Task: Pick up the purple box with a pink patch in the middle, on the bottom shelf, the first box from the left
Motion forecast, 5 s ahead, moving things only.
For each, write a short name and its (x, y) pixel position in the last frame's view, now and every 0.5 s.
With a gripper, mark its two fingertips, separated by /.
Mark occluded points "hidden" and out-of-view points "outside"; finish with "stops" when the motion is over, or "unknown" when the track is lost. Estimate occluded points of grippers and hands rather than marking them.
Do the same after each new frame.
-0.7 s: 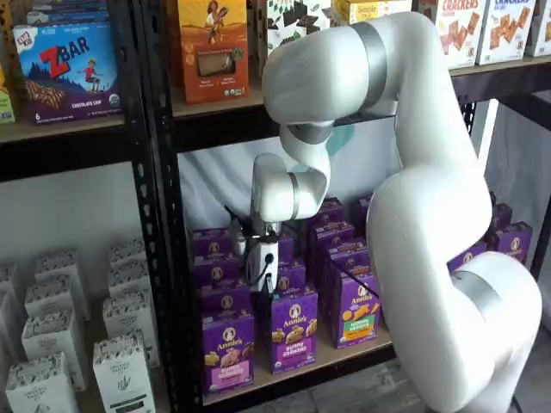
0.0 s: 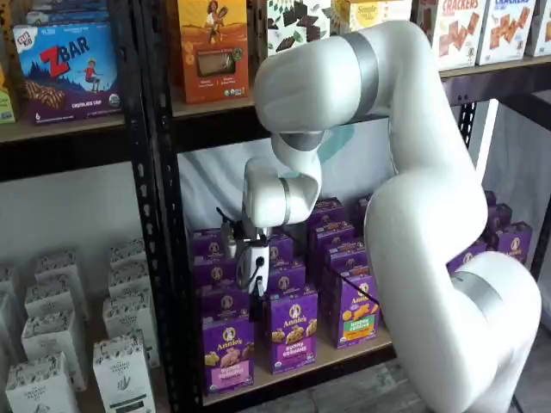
robot gripper: (257, 321)/(251, 306) (253, 326)/(248, 311) (249, 334)/(244, 319) (246, 342)/(241, 326) (245, 345)/(240, 330) (244, 348)/(239, 332) (243, 347)/(240, 334) (243, 346)/(240, 336) (243, 346)/(240, 336) (243, 345)/(240, 336) (244, 341)/(242, 333)

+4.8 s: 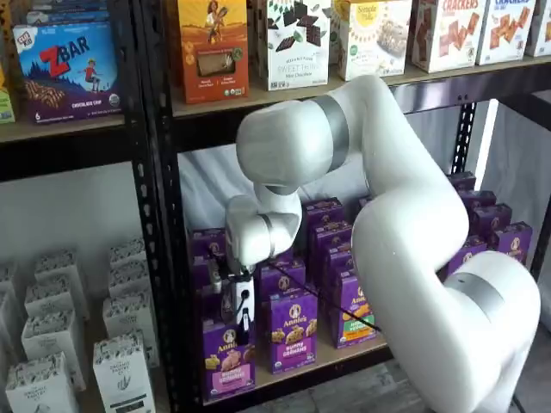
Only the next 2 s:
purple box with pink patch: (229, 359) (233, 352) (237, 344) (243, 337) (248, 333)
robot gripper: (243, 344)/(240, 336) (247, 337)/(244, 329) (251, 331)/(248, 322) (259, 322)/(256, 314) (265, 317)/(262, 308)

